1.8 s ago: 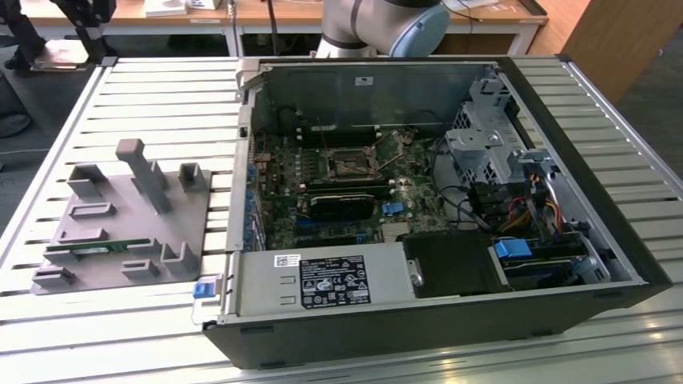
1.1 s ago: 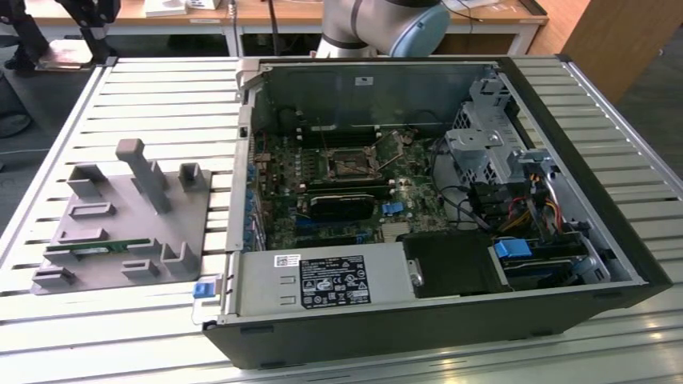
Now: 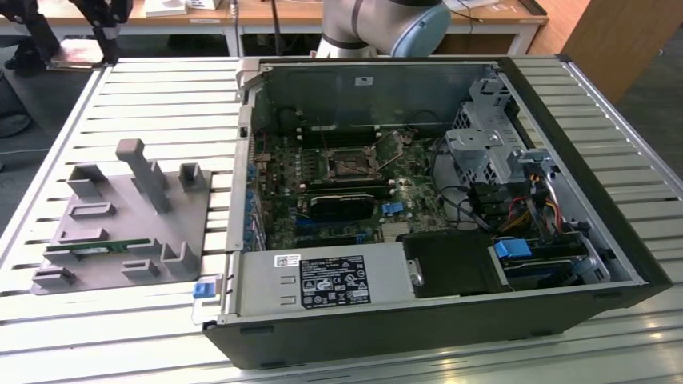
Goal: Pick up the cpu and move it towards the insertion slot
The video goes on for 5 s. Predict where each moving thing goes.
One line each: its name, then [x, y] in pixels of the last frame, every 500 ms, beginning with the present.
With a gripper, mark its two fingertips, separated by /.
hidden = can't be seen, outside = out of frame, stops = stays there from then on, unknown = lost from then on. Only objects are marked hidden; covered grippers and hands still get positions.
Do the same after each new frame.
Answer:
square silver CPU: [77, 54] [81, 54] [86, 54] [92, 54] [98, 53] [106, 53] [112, 53] [119, 53] [126, 53] [133, 53] [140, 53]
gripper: [113, 58]/[64, 56] [117, 58]/[68, 56] [122, 57]/[72, 55] [127, 57]/[77, 55] [132, 57]/[82, 55] [140, 57]/[90, 54] [145, 57]/[96, 54] [151, 57]/[102, 54] [157, 57]/[108, 53] [164, 57]/[115, 53] [171, 57]/[123, 53]

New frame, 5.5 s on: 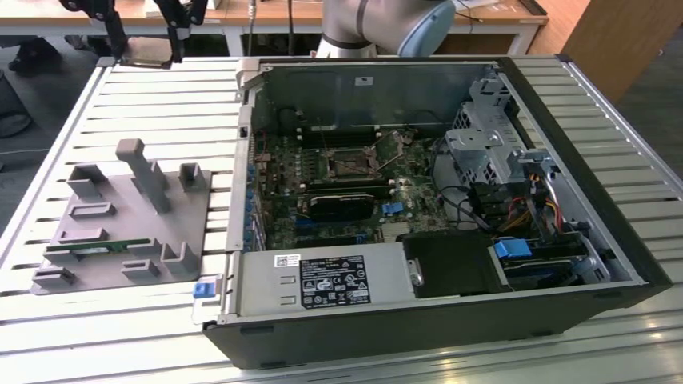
square silver CPU: [147, 52] [154, 52] [160, 52] [173, 53] [188, 53] [204, 53] [223, 52] [244, 55] [263, 58] [274, 58] [286, 59]
gripper: [178, 57]/[130, 52] [185, 56]/[137, 52] [189, 56]/[141, 52] [203, 56]/[156, 54] [218, 55]/[173, 56] [230, 54]/[186, 55] [250, 52]/[207, 54] [271, 57]/[229, 58] [287, 59]/[247, 60] [303, 59]/[264, 60] [312, 60]/[273, 61]

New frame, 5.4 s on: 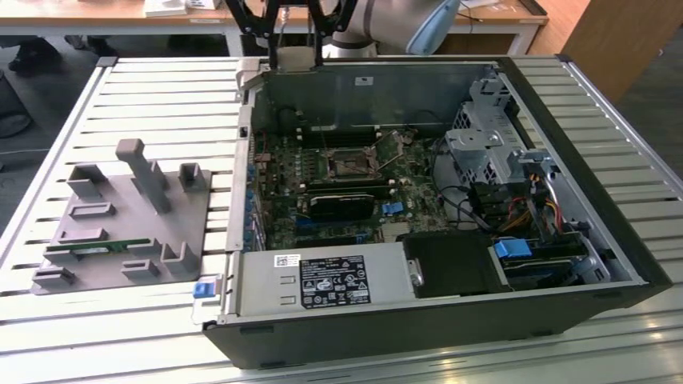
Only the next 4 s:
square silver CPU: [296, 60] [305, 61] [314, 62] [324, 63] [331, 63] [339, 64] [343, 64] [346, 64] [349, 63]
gripper: [317, 61]/[279, 62] [325, 62]/[287, 64] [334, 64]/[297, 65] [344, 65]/[307, 66] [353, 66]/[317, 67] [359, 66]/[324, 67] [361, 65]/[326, 66] [363, 65]/[330, 66] [365, 65]/[333, 66]

